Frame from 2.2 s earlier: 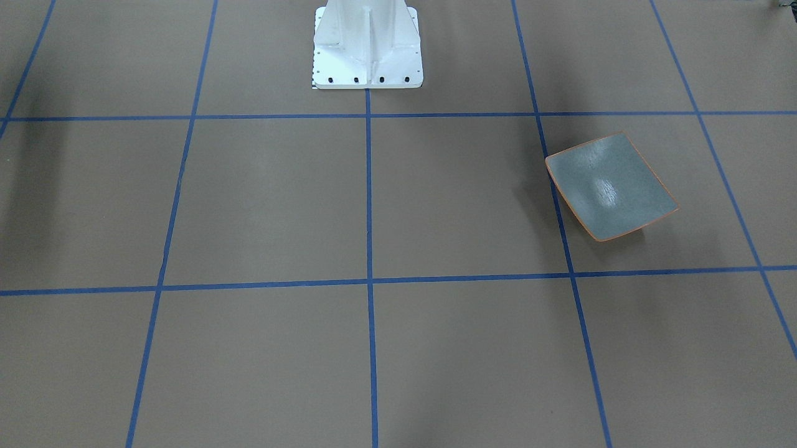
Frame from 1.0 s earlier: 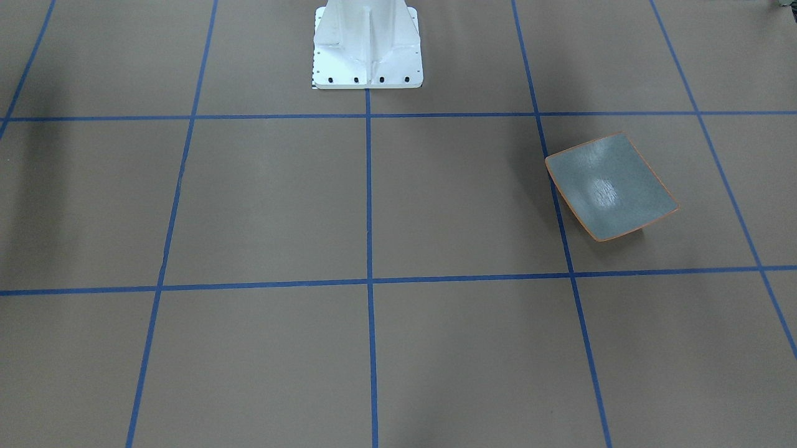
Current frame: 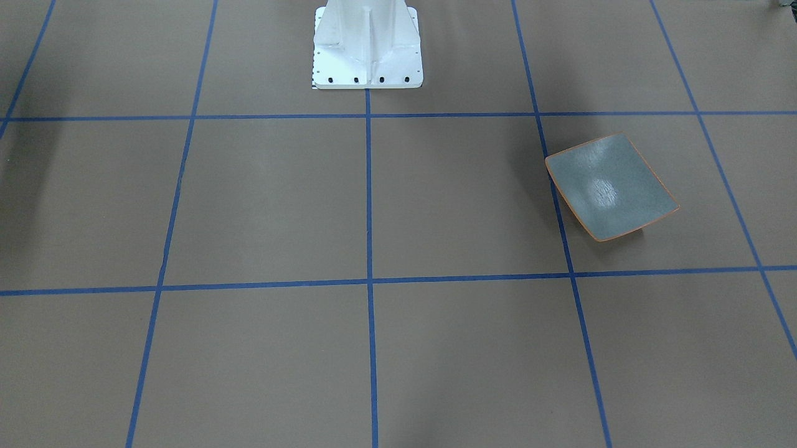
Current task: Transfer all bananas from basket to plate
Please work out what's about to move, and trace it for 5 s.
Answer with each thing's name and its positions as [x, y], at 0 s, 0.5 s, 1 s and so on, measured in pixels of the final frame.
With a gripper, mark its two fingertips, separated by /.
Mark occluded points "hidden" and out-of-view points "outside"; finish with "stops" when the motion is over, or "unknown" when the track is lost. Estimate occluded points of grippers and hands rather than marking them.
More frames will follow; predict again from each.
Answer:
short yellow banana: hidden hidden hidden hidden hidden hidden hidden hidden hidden [182, 210] [306, 178]
robot's left gripper: outside outside outside outside outside outside outside outside outside outside [795, 139]/[754, 111]
robot's right gripper: outside outside outside outside outside outside outside outside [20, 239]/outside [196, 200]/[170, 205] [316, 164]/[294, 170]

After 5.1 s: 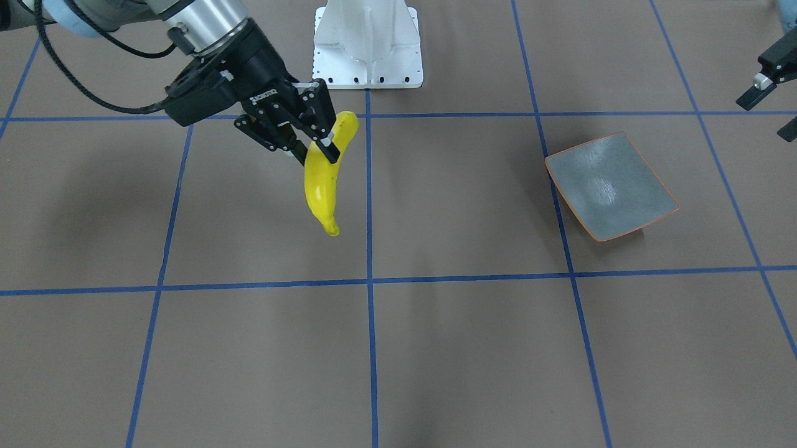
short yellow banana: [324, 173] [348, 161] [372, 148] [395, 129] [411, 116] [418, 110] [423, 105] [426, 101] [469, 109] [538, 124] [588, 143]
robot's left gripper: [784, 138]/[744, 109] [670, 145]/[634, 114] [549, 126]/[510, 87] [487, 105]/[450, 60] [462, 93]/[427, 46] [447, 83]/[414, 35] [426, 68]/[413, 48] [424, 64]/[411, 44] [450, 79]/[437, 62] [534, 101]/[522, 90] [578, 120]/[565, 114]
robot's right gripper: [328, 160]/[306, 166] [366, 141]/[344, 149] [378, 132]/[356, 141] [403, 111]/[381, 121] [419, 93]/[396, 105] [424, 87]/[402, 100] [428, 82]/[406, 96] [432, 76]/[403, 95] [421, 76]/[372, 108] [322, 152]/[272, 172] [199, 195]/[143, 210]

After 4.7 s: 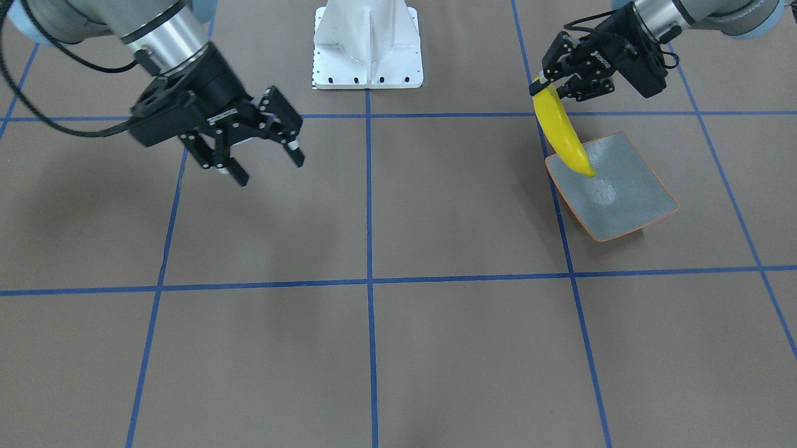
short yellow banana: [560, 129] [601, 149] [611, 166] [617, 183] [618, 191] [614, 188] stops
robot's left gripper: [553, 107]/[540, 98] [583, 127]/[570, 122] [592, 145]/[578, 142] [609, 158]/[589, 155] [637, 156]/[599, 148] [654, 146]/[616, 134] stops
robot's right gripper: [279, 170]/[227, 188] [163, 201]/[105, 216] [36, 199]/outside outside outside outside outside outside outside outside outside

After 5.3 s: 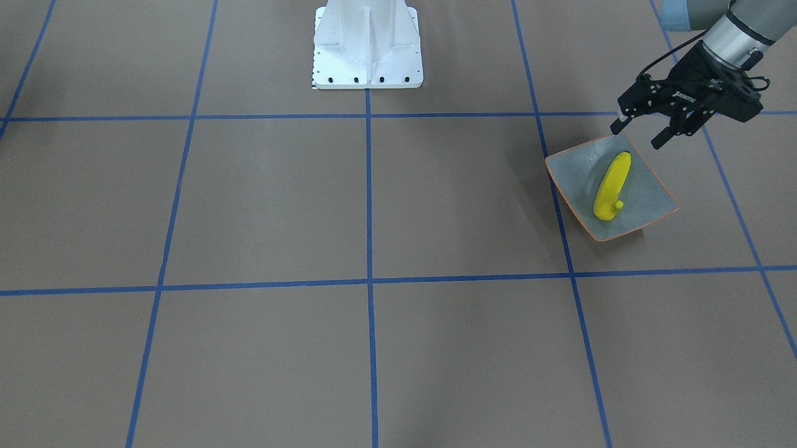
long yellow banana: hidden hidden hidden hidden hidden [224, 209] [285, 172] [345, 135] [387, 108] [393, 105] [409, 114]
robot's left gripper: [652, 147]/[614, 133] [653, 146]/[615, 133] [653, 148]/[615, 134] [647, 151]/[609, 136] [604, 159]/[567, 141] [527, 144]/[488, 113] [468, 125]/[429, 85] [438, 107]/[403, 61] [416, 91]/[384, 41] [402, 80]/[374, 34] [389, 70]/[374, 46]
robot's right gripper: outside outside outside outside [39, 238]/[11, 245] [233, 194]/[211, 203] [340, 141]/[320, 151] [383, 101]/[363, 112] [390, 90]/[369, 103] [392, 84]/[372, 97] [396, 79]/[370, 97]

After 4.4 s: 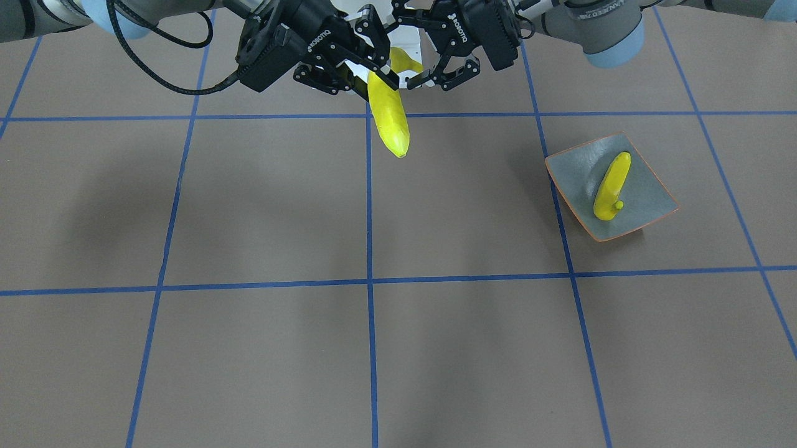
long yellow banana: [390, 103] [405, 112] [421, 121] [437, 129] [485, 138] [553, 151] [589, 163] [595, 175] stops
robot's left gripper: [406, 83]/[376, 35] [389, 70]/[374, 46] [396, 76]/[383, 56] [448, 101]/[435, 85] [520, 118]/[507, 105] [580, 131]/[566, 118] [599, 152]/[585, 140] [614, 166]/[591, 148] [644, 172]/[608, 144] [680, 171]/[639, 144] [677, 169]/[636, 145]
robot's right gripper: [392, 85]/[372, 98] [394, 83]/[373, 97] [390, 67]/[344, 100] [313, 124]/[267, 149] [190, 191]/[138, 207] [106, 213]/[46, 227] [79, 216]/[18, 230] [73, 219]/[12, 232] [58, 220]/outside outside outside

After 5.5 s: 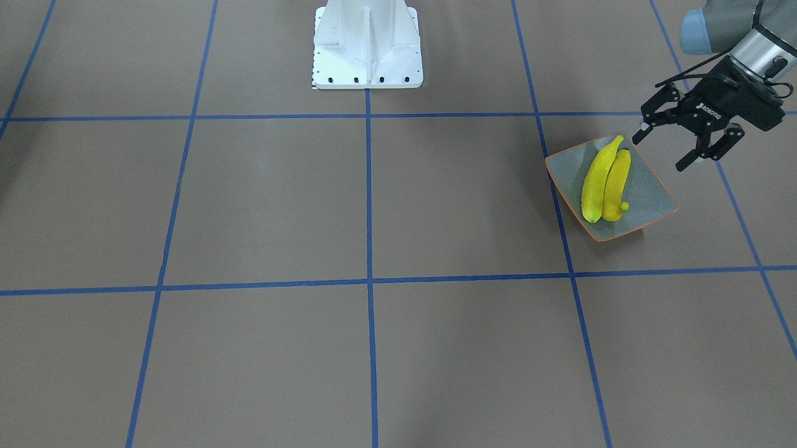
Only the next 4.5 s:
robot's left gripper: [676, 169]/[635, 144] [674, 166]/[633, 141] [673, 165]/[633, 139] [674, 163]/[634, 137] [674, 162]/[635, 137] [675, 163]/[635, 138] [674, 164]/[635, 139] [670, 164]/[632, 140] [646, 169]/[609, 143] [575, 168]/[540, 135]
robot's right gripper: outside outside outside outside outside outside outside outside [15, 234]/outside [187, 190]/[164, 195]

